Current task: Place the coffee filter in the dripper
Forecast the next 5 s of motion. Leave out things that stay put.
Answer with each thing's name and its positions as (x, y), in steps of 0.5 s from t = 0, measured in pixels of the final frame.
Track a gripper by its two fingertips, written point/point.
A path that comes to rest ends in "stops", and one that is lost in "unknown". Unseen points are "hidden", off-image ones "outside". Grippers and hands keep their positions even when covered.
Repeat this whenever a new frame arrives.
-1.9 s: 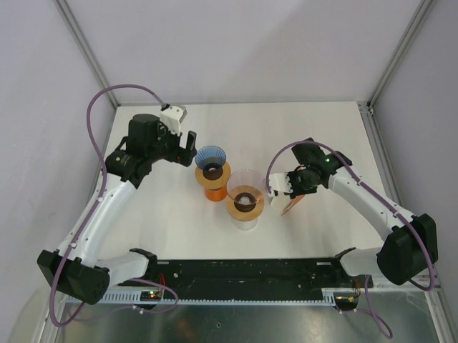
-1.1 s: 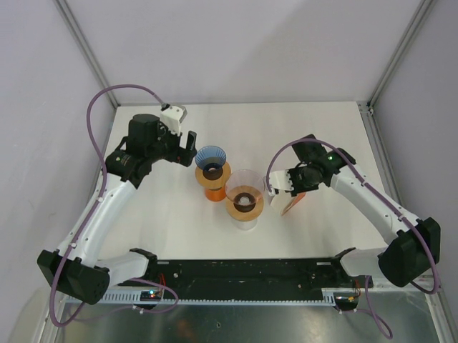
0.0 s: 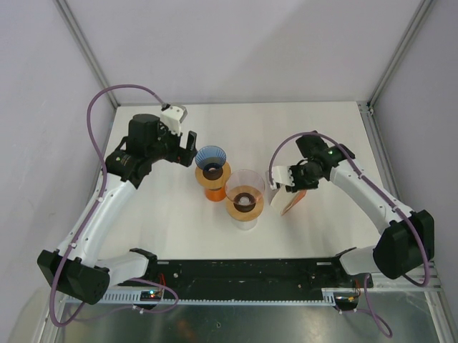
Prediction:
orange pack of coffee filters: (291, 193) (291, 193) (291, 193) (291, 193) (291, 193) (292, 192) (294, 185) (301, 177) (313, 158) (312, 144) (254, 151)
left gripper: (188, 166)/(195, 151) (188, 166)/(196, 151) (188, 166)/(196, 151) (188, 166)/(196, 152) (188, 166)/(197, 152) (188, 166)/(197, 152) (188, 167)/(197, 153) (188, 169)/(199, 154) (186, 170)/(199, 155) (178, 174)/(192, 158) (163, 174)/(172, 156)
right gripper: (292, 191)/(290, 178) (297, 184)/(296, 173) (306, 179)/(300, 170) (310, 179)/(302, 170) (309, 182)/(302, 173) (310, 181)/(304, 174) (314, 177)/(308, 171) (321, 171)/(316, 164) (335, 156)/(330, 147) (337, 144)/(331, 133) (276, 141)/(269, 133)

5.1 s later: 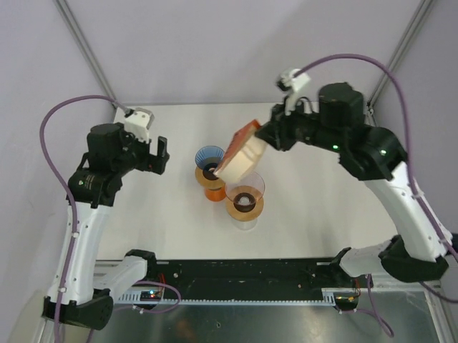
orange pack of coffee filters: (241, 152) (198, 199) (183, 241) (190, 251) (186, 241) (182, 237) stops
left gripper: (160, 174)/(168, 156) (146, 170)/(154, 150) (142, 170)/(152, 151) (146, 173)/(155, 157) (146, 174)/(155, 158) (147, 174)/(155, 159) (149, 183)/(158, 169) (152, 203)/(162, 195) (155, 215)/(167, 209) (157, 220)/(172, 212) (160, 219)/(173, 212)
right gripper: (263, 140)/(256, 133) (209, 182)/(201, 178) (182, 222)/(174, 220) (183, 233)/(174, 231) (179, 223)/(167, 224) (179, 220)/(158, 225) (187, 223)/(160, 226) (197, 241)/(172, 231) (198, 246)/(176, 229) (193, 242)/(175, 223) (195, 239)/(176, 221)

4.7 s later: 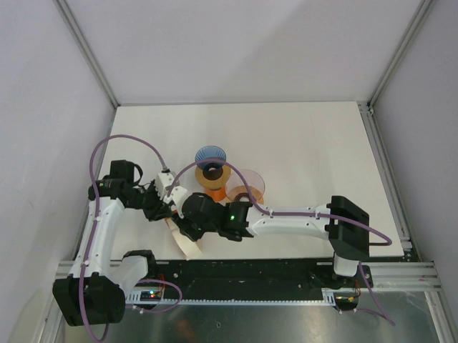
left gripper: (157, 220)/(172, 212) (162, 218)/(173, 212) (167, 217)/(174, 212) (167, 216)/(174, 211) (167, 216)/(173, 211) (168, 215)/(174, 211) (168, 215)/(174, 211) (168, 215)/(175, 211) (168, 215)/(175, 211) (170, 217)/(176, 213) (171, 219)/(177, 214)
right gripper: (195, 240)/(175, 222) (196, 239)/(177, 220) (198, 238)/(178, 218) (196, 238)/(177, 218) (195, 239)/(176, 218) (196, 239)/(178, 218) (199, 238)/(182, 217) (201, 236)/(184, 215) (200, 233)/(184, 211) (201, 237)/(184, 216) (203, 242)/(185, 221)

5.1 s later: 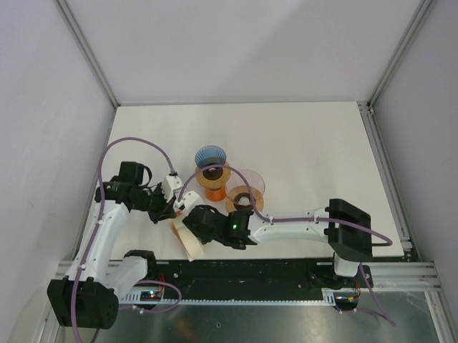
right gripper: (203, 243)/(184, 222) (202, 243)/(184, 222) (201, 242)/(184, 224) (199, 243)/(184, 226) (196, 244)/(183, 229) (197, 245)/(185, 231) (196, 244)/(187, 232) (194, 247)/(187, 238) (192, 245)/(187, 239) (191, 241)/(186, 235) (196, 242)/(191, 237)

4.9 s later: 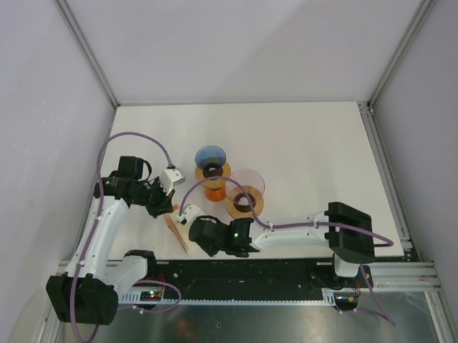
white paper coffee filter: (190, 234) (195, 230) (203, 221) (209, 203) (212, 193) (212, 194) (213, 197) (213, 205) (213, 209) stops
left gripper: (167, 214)/(174, 209) (167, 212)/(174, 207) (161, 206)/(176, 199) (162, 196)/(180, 181) (194, 198)/(191, 168) (204, 196)/(204, 193) (205, 201)/(207, 198) (205, 209)/(206, 206) (204, 212)/(205, 210) stops
right gripper: (195, 242)/(190, 237) (202, 241)/(200, 237) (212, 231)/(209, 227) (217, 214)/(215, 211) (218, 200)/(217, 198) (215, 201)/(214, 198) (228, 203)/(233, 183) (229, 202)/(234, 182) (227, 202)/(231, 182) (227, 205)/(230, 185) (223, 207)/(225, 187)

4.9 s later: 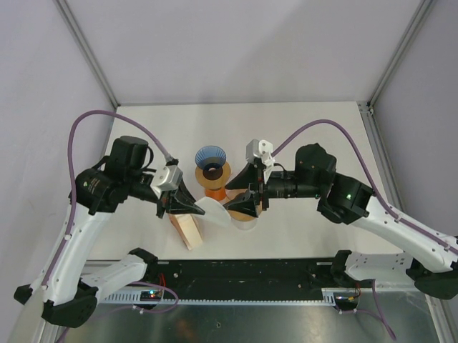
white paper coffee filter: (213, 212) (213, 212) (213, 212) (213, 212) (213, 212) (213, 212) (213, 211) (214, 204) (228, 170) (241, 133) (245, 117)
left gripper: (204, 214)/(205, 212) (204, 214)/(205, 212) (204, 215)/(205, 212) (204, 215)/(205, 213) (204, 215)/(205, 212) (204, 215)/(205, 212) (204, 213)/(205, 210) (201, 207)/(206, 203) (181, 187)/(205, 174) (197, 164)/(218, 145) (228, 157)/(239, 141)
right gripper: (223, 207)/(225, 187) (226, 209)/(228, 189) (223, 209)/(225, 189) (225, 207)/(229, 187) (227, 207)/(230, 187) (222, 207)/(224, 188) (221, 207)/(221, 194) (225, 210)/(225, 204) (238, 185)/(238, 179) (239, 153)/(238, 148) (240, 141)/(243, 134)

